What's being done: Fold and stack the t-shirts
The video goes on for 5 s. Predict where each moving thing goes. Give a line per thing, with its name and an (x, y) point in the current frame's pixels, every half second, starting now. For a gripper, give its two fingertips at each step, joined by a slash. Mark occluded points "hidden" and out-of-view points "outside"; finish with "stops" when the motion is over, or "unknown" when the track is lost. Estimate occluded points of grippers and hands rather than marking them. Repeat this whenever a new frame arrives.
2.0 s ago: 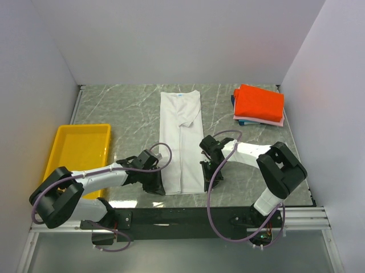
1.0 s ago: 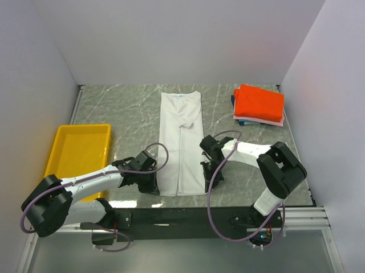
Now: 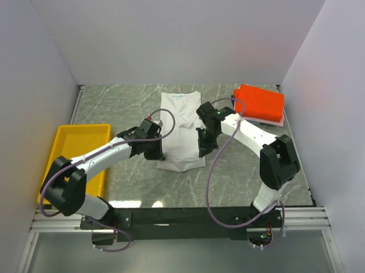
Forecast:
white t-shirt: (181, 132) (181, 128) (181, 124) (182, 123) (182, 123) (182, 122) (182, 123) (181, 127) (181, 129) stops
robot's left gripper: (163, 159)/(163, 159) (165, 138)/(166, 138) (162, 127)/(162, 127) (163, 124)/(166, 123) (152, 120)/(164, 116) (174, 141)/(184, 140) (178, 145)/(189, 146) (178, 151)/(189, 153) (175, 158)/(187, 160) (165, 139)/(179, 140) (151, 150)/(162, 148)
robot's right gripper: (200, 156)/(200, 156) (199, 134)/(199, 134) (201, 125)/(201, 125) (201, 124)/(202, 124) (197, 115)/(205, 117) (180, 124)/(188, 126) (178, 130)/(185, 132) (177, 120)/(184, 122) (186, 112)/(193, 115) (200, 128)/(208, 132) (203, 154)/(210, 157)

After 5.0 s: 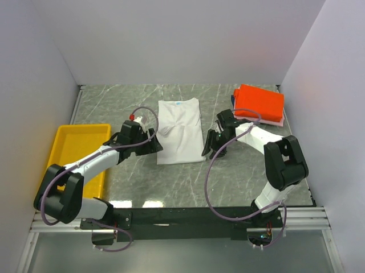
white t-shirt: (180, 132) (180, 132) (180, 132) (180, 132) (180, 132) (180, 132) (179, 135) (180, 143) (180, 147) (181, 148) (183, 144)
robot's left gripper: (151, 151)/(162, 148) (152, 161)/(161, 158) (152, 162)/(161, 159) (154, 162)/(160, 160) (157, 162)/(161, 160) (159, 162)/(160, 161) (157, 164)/(157, 164) (153, 167)/(153, 167) (151, 165)/(151, 165) (155, 149)/(155, 149) (158, 139)/(158, 139)
robot's right gripper: (202, 155)/(209, 158) (201, 158)/(207, 160) (202, 161)/(205, 162) (202, 162)/(202, 162) (202, 162)/(202, 162) (202, 162)/(202, 162) (203, 164)/(203, 164) (207, 164)/(207, 164) (209, 170)/(209, 170) (209, 148)/(209, 148) (209, 133)/(209, 133)

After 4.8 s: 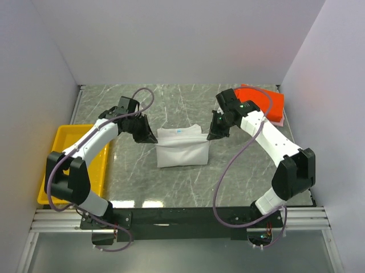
white t-shirt: (182, 147) (183, 140) (183, 136) (181, 136) stops
robot's left gripper: (157, 141)/(157, 141) (158, 134)/(158, 134) (156, 131)/(156, 131) (156, 129)/(156, 129) (150, 129)/(157, 123) (148, 130)/(157, 122) (155, 143)/(164, 137) (153, 149)/(161, 144) (155, 147)/(160, 145) stops
robot's right gripper: (209, 138)/(209, 138) (207, 122)/(207, 122) (202, 115)/(202, 115) (199, 116)/(199, 116) (195, 117)/(201, 119) (195, 122)/(205, 125) (197, 131)/(207, 134) (195, 132)/(205, 135) (199, 131)/(208, 135) (196, 132)/(204, 136) (187, 134)/(193, 137)

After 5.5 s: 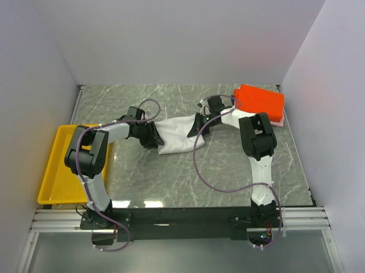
white t-shirt: (179, 134) (197, 125) (215, 116) (231, 107) (239, 97) (245, 93) (251, 94) (255, 97) (257, 99) (258, 102) (259, 101)
robot's left gripper: (158, 147)/(163, 144) (154, 146)/(165, 141) (154, 146)/(165, 141) (154, 146)/(165, 141) (154, 146)/(165, 141) (154, 146)/(165, 141) (154, 146)/(165, 141) (154, 146)/(165, 141) (152, 148)/(163, 143) (148, 147)/(160, 142) (145, 134)/(157, 129)
robot's right gripper: (188, 137)/(188, 137) (200, 123)/(200, 123) (223, 113)/(223, 113) (237, 103)/(237, 103) (242, 92)/(242, 92) (252, 87)/(253, 87) (258, 89)/(258, 89) (264, 96)/(264, 96) (268, 99)/(271, 100) (269, 107)/(284, 114) (268, 90)/(284, 99)

